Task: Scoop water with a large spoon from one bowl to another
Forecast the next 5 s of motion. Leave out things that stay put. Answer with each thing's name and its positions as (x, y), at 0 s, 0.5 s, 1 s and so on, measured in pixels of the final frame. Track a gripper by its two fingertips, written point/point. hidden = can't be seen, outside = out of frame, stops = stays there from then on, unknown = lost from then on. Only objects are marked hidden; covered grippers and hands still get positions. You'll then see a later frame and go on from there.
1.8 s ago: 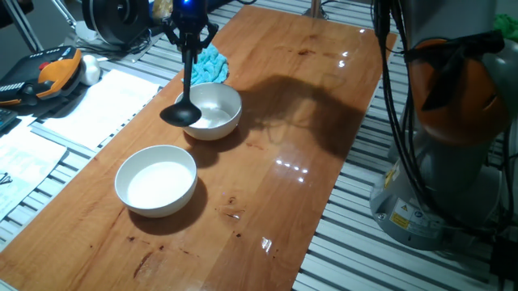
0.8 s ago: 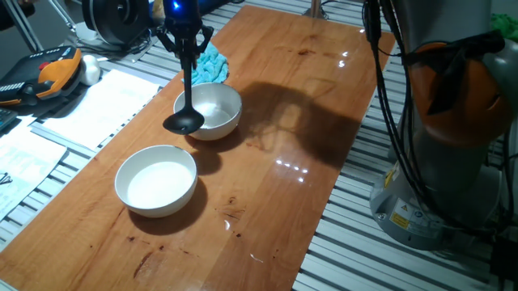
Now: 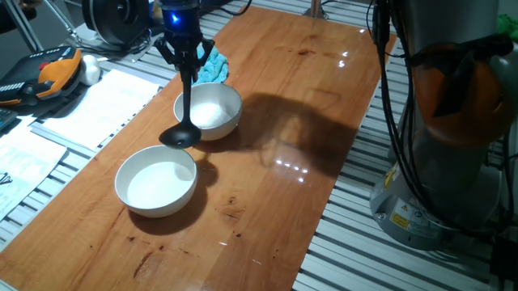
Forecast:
black ladle: (185, 109) (182, 113) (180, 117) (179, 120) (178, 124) (179, 124) (179, 124) (176, 123) (172, 127) (168, 140) (168, 149)
gripper: (185, 77)/(193, 78) (185, 82)/(193, 83) (185, 87)/(193, 88) (185, 92)/(193, 94) (185, 93)/(193, 95) (185, 93)/(193, 95) (185, 93)/(193, 95) (185, 93)/(192, 95) (184, 95)/(191, 98) (179, 108)/(186, 111) (176, 119)/(183, 121)

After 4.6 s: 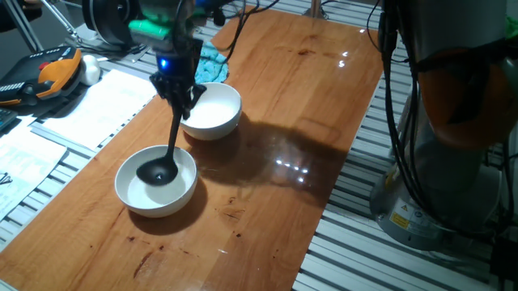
black ladle: (168, 142) (168, 150) (167, 157) (165, 161) stops
gripper: (178, 112)/(185, 115) (175, 120)/(183, 122) (173, 128)/(181, 130) (173, 129)/(180, 131) (171, 128)/(182, 131) (171, 125)/(183, 129) (172, 110)/(191, 113) (186, 98)/(193, 98) (194, 93)/(194, 93) (197, 90)/(197, 90) (199, 86)/(199, 86)

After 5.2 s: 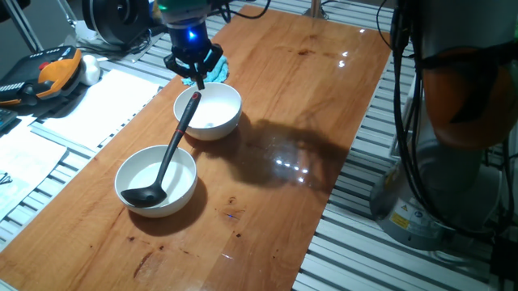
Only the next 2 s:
gripper: (200, 85)/(200, 85) (205, 81)/(205, 81) (208, 78)/(208, 78) stops

